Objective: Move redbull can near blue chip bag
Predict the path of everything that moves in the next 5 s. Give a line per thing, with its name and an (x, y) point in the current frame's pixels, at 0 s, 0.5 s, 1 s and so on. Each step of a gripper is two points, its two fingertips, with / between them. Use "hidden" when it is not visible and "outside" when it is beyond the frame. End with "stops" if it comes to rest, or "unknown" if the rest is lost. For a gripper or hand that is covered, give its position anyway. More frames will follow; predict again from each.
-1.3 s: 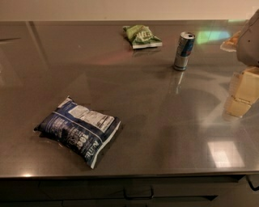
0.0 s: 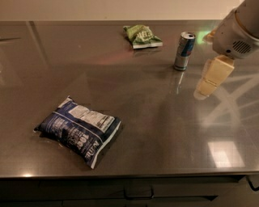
Red Bull can: (184, 51) (184, 51) (184, 51) (184, 51) (184, 51) (184, 51) (184, 51) (183, 51) (176, 53) (165, 56) (153, 63)
robot gripper with tan fingers: (198, 97)/(204, 39) (186, 83)/(193, 40) (177, 70)/(186, 39) (173, 59)/(182, 37) (170, 53)/(181, 36) (173, 51)/(181, 37) (176, 49)/(181, 39) (177, 48)/(180, 40) (170, 49)/(172, 41) (160, 53)/(162, 43) (148, 61)/(149, 50)

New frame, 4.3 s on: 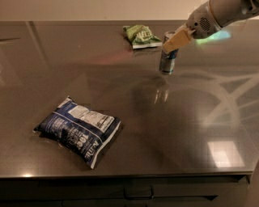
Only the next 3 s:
Red Bull can: (169, 53) (157, 61) (144, 68) (133, 76) (125, 83) (122, 86) (118, 88)
robot gripper with tan fingers: (164, 50)/(166, 41) (152, 58)/(153, 48) (140, 66)/(141, 54) (129, 74)/(129, 60) (121, 82)/(121, 67) (118, 85)/(116, 69) (115, 88)/(110, 71)

